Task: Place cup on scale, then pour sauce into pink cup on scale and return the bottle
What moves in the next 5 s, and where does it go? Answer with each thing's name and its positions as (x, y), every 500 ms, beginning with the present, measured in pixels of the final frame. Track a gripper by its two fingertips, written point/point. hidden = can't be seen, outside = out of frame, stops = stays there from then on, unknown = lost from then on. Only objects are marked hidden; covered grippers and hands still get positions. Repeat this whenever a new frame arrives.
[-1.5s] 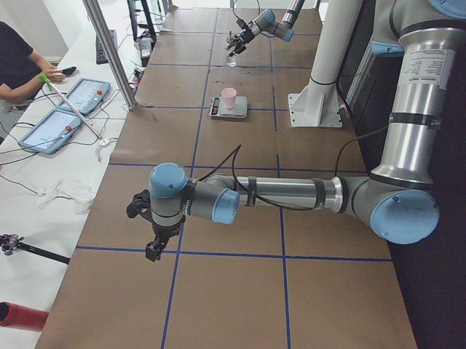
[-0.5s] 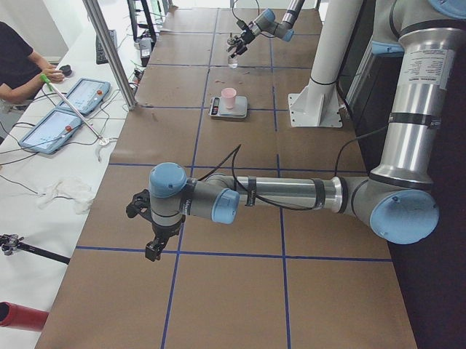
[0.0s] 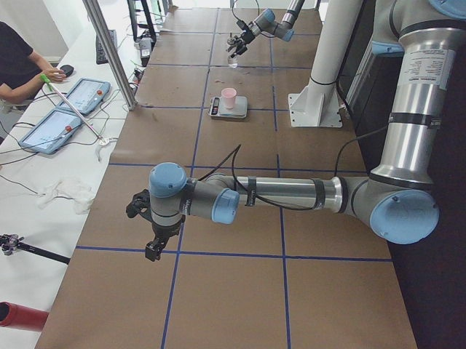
robot's right gripper: (233, 58)/(229, 53) (233, 58)/(229, 53) (233, 58)/(229, 53) (234, 58)/(229, 52) (235, 58)/(229, 51) (237, 58)/(231, 51) (241, 56)/(235, 49) (247, 55)/(240, 48) (256, 51)/(248, 44) (261, 41)/(255, 34) (258, 28)/(253, 23)

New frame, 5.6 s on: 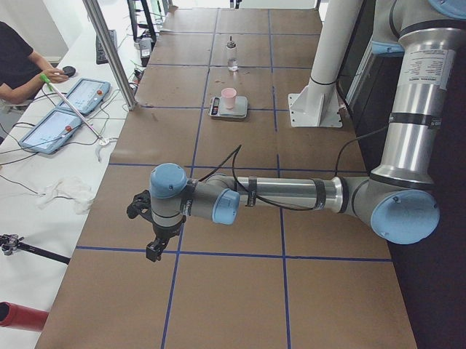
robot's left gripper: (158, 257)/(176, 235) (161, 260)/(178, 237) (166, 265)/(182, 241) (169, 268)/(184, 244) (173, 270)/(187, 245) (174, 269)/(183, 243) (174, 268)/(182, 242) (174, 266)/(181, 239) (173, 262)/(180, 236) (172, 259)/(178, 233) (174, 256)/(180, 230)
robot's right gripper: (240, 11)/(234, 5) (233, 2)/outside (242, 5)/outside (241, 6)/(238, 1) (239, 5)/outside (237, 3)/outside (234, 2)/outside (231, 4)/outside (231, 6)/(231, 2) stops

